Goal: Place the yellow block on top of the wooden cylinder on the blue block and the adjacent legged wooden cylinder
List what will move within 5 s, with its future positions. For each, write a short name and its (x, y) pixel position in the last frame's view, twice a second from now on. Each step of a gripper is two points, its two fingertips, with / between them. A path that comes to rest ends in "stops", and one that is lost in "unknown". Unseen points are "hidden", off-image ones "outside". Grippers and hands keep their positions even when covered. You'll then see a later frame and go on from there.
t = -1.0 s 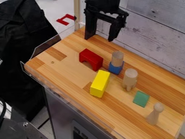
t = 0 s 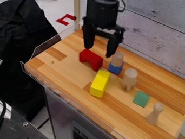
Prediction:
yellow rectangular block: (100, 83) (100, 83) (100, 83) (100, 83) (99, 83) (99, 83) (98, 82) (109, 48) (127, 32) (133, 48) (132, 61)
black robot gripper: (88, 49)/(108, 57) (88, 58)/(109, 66) (87, 67)/(110, 74) (87, 76)/(111, 83) (88, 79)/(109, 85) (89, 81)/(108, 86) (90, 82)/(106, 87) (100, 49)/(119, 52) (118, 34)/(137, 35) (126, 51)/(144, 49) (126, 64)/(143, 62)

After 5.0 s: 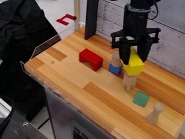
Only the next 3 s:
yellow rectangular block: (132, 61) (134, 56) (132, 57) (128, 57) (128, 58) (129, 58) (129, 59)
black robot gripper: (126, 64)/(143, 62) (129, 60)/(145, 57) (127, 60)/(142, 57) (123, 60)/(139, 57) (123, 61)/(139, 57) (123, 62)/(140, 58) (121, 63)/(143, 59)

